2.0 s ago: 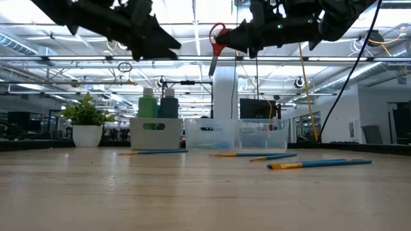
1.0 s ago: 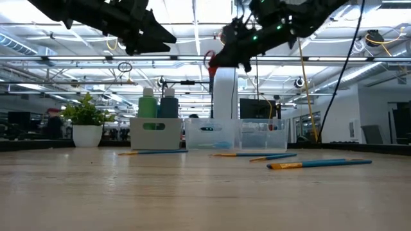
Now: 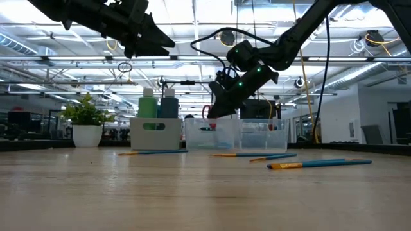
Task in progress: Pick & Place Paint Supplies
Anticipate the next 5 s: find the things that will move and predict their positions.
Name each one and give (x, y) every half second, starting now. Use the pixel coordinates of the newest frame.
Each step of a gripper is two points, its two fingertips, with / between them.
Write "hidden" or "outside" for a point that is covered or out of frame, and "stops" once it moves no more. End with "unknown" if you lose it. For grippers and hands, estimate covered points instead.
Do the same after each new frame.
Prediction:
red-handled scissors: (209, 122) (210, 123) (210, 127) (211, 140) stops
thin blue paintbrush: (154, 152) (154, 152) (154, 152) (154, 152) (154, 152) (154, 152) (154, 152) (154, 152) (159, 136) (163, 120) (168, 102)
robot's left gripper: (169, 53)/(174, 45) (169, 53)/(174, 46) (168, 54)/(174, 47) (169, 54)/(174, 47) (163, 69)/(168, 60) (136, 122)/(137, 121) (124, 153)/(130, 155) (124, 155)/(128, 157) (122, 159)/(122, 159) (130, 134)/(130, 134) (138, 104)/(138, 104)
robot's right gripper: (216, 116)/(216, 116) (216, 116)/(216, 117) (217, 118)/(219, 118) (213, 113)/(218, 113) (202, 85)/(206, 86) (207, 54)/(210, 57) (207, 54)/(209, 57) (207, 55)/(210, 58) (208, 56)/(210, 59) (209, 58)/(211, 61) (211, 63)/(211, 66)

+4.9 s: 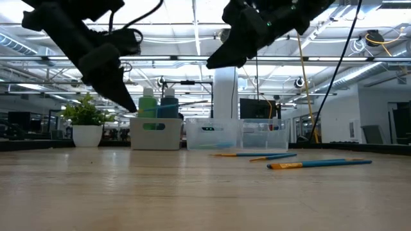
thin blue paintbrush: (167, 107) (171, 83) (174, 75) (174, 75) (174, 76) (199, 81) (234, 96) (253, 111) (251, 121) (252, 133) (256, 146)
robot's left gripper: (136, 109)/(136, 109) (146, 81)/(146, 81) (146, 79)/(146, 79) (146, 79)/(146, 79) (146, 79)/(146, 79) (152, 56)/(153, 51) (151, 49)/(152, 40) (151, 49)/(152, 41) stops
robot's right gripper: (210, 61)/(211, 65) (212, 63)/(211, 67) (212, 64)/(211, 67) (214, 67)/(213, 69) (213, 68)/(213, 68) (219, 69)/(219, 69) (261, 68)/(261, 68) (273, 96)/(273, 96) (265, 110)/(265, 110) (262, 110)/(264, 110) (258, 106)/(264, 106)

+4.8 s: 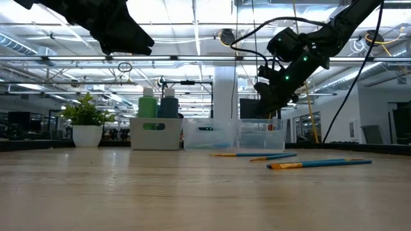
blue paintbrush: (317, 162) (317, 162) (317, 162) (315, 162) (310, 161) (305, 161) (299, 159) (291, 155) (278, 132) (256, 89) (243, 71)
robot's right gripper: (259, 110)/(264, 110) (250, 81)/(255, 82) (296, 78)/(287, 82) (341, 123)/(326, 125) (354, 145)/(340, 146) (346, 150)/(339, 149) (338, 150)/(337, 150) (331, 144)/(331, 144) (320, 133)/(320, 133) (290, 88)/(290, 88) (269, 79)/(269, 79)

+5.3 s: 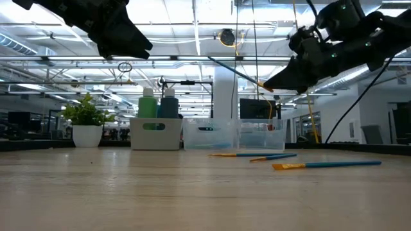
blue paintbrush: (241, 74) (249, 83) (256, 82) (253, 104) (254, 118) (255, 121) (255, 121) (254, 121) (254, 121) (254, 121) (261, 146)
robot's right gripper: (265, 80)/(265, 80) (269, 87)/(269, 87) (273, 82)/(273, 82) (271, 105)/(271, 105) (275, 113)/(275, 113) (277, 116)/(277, 116) (275, 115)/(275, 115) stops

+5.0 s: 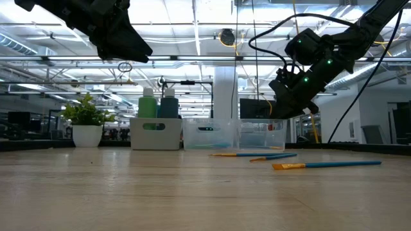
wide blue paintbrush: (326, 165) (326, 165) (326, 165) (326, 165) (326, 165) (333, 165) (331, 147) (309, 112) (276, 68) (268, 57) (267, 57)
robot's left gripper: (149, 59)/(152, 53) (149, 59)/(152, 52) (149, 60)/(152, 52) (148, 61)/(152, 52) (149, 59)/(153, 49) (149, 59)/(153, 49) (149, 59)/(153, 49) (149, 59)/(153, 49) (144, 47)/(145, 37) (115, 51)/(111, 40) (101, 51)/(95, 41)
robot's right gripper: (273, 114)/(277, 115) (260, 100)/(264, 102) (238, 51)/(237, 56) (239, 61)/(233, 67) (289, 161)/(279, 159) (292, 165)/(288, 164) (287, 156)/(287, 156) (259, 79)/(259, 79) (226, 19)/(226, 19) stops

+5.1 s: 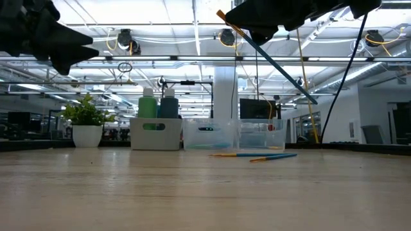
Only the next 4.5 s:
wide blue paintbrush: (266, 57) (264, 57) (256, 58) (240, 67) (234, 83) (242, 85) (254, 93) (262, 105) (264, 111) (266, 117)
robot's left gripper: (99, 52)/(93, 41) (99, 59)/(92, 49) (100, 65)/(93, 60) stops
robot's right gripper: (224, 20)/(224, 20) (222, 21)/(222, 21) (216, 20)/(216, 20) (208, 38)/(208, 38) (210, 59)/(210, 59) (225, 61)/(225, 61) (238, 71)/(238, 71) (250, 83)/(250, 83) (256, 91)/(256, 91) (259, 97)/(259, 97)

